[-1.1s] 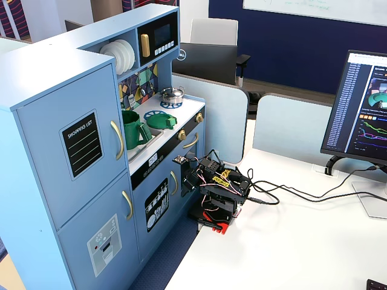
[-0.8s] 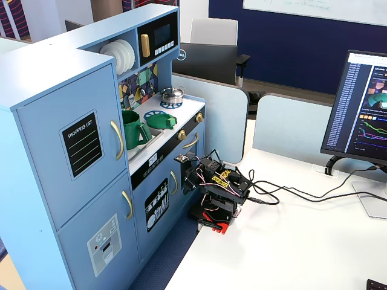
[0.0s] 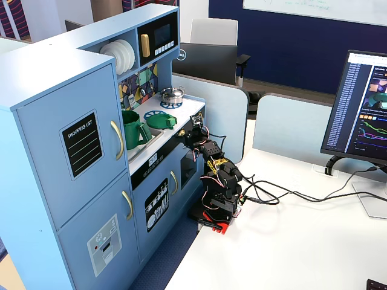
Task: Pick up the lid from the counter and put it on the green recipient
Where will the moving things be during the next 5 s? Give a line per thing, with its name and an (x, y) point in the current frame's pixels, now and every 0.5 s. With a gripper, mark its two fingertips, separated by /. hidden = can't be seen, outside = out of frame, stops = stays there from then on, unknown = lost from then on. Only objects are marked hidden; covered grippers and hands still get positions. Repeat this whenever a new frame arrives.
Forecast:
green lid: (161, 121) (161, 121) (161, 121) (151, 113) (140, 105) (135, 109) (129, 113) (129, 114) stops
black robot gripper: (178, 136)/(175, 138) (173, 124)/(166, 126) (169, 120)/(161, 124) (159, 111)/(154, 114) (150, 103)/(146, 105) (143, 106)/(139, 108) (137, 110)/(132, 112) (138, 109)/(133, 113) (140, 109)/(133, 114) (145, 115)/(138, 121) (153, 124)/(146, 131)

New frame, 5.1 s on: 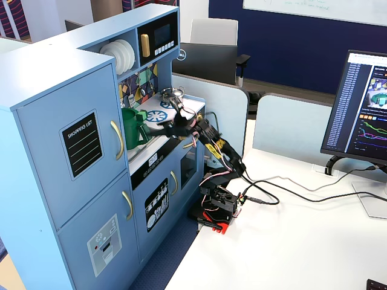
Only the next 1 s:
black robot gripper: (154, 126)/(148, 134) (177, 181)/(174, 184) (184, 195)/(182, 196)

